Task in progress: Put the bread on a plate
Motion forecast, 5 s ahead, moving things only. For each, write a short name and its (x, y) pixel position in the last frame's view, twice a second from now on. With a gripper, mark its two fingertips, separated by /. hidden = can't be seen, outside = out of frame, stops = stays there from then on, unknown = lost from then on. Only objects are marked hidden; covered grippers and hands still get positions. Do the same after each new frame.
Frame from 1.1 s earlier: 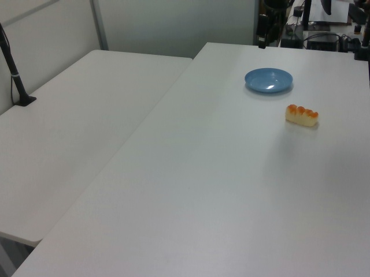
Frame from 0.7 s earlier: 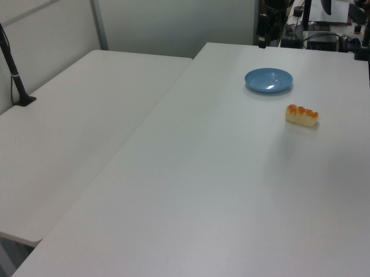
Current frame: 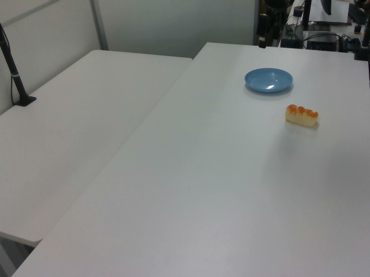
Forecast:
bread roll: (302, 115) (302, 115) (302, 115) (302, 115) (302, 115) (302, 115) (302, 115) (302, 115) (300, 114) (297, 112) (288, 78)
gripper: (274, 41)/(262, 49) (279, 42)/(268, 50) (293, 30)/(281, 36) (294, 43)/(283, 50) (295, 75)/(285, 84) (298, 96)/(289, 106) (302, 106)/(293, 116) (306, 105)/(297, 116) (303, 113)/(295, 123) (298, 117)/(296, 120) (287, 79)/(284, 82)

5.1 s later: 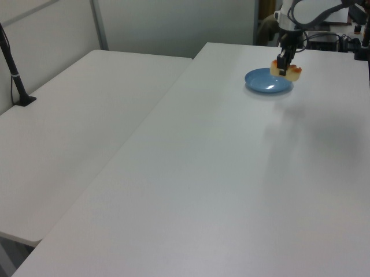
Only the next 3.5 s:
bread roll: (286, 70) (279, 67) (271, 75) stops
gripper: (285, 74)/(282, 77) (278, 69)/(275, 72) (271, 76)/(266, 80) (272, 61)/(261, 70) (283, 35)/(273, 45) (279, 44)/(271, 55) (280, 44)/(274, 54) (284, 41)/(277, 51)

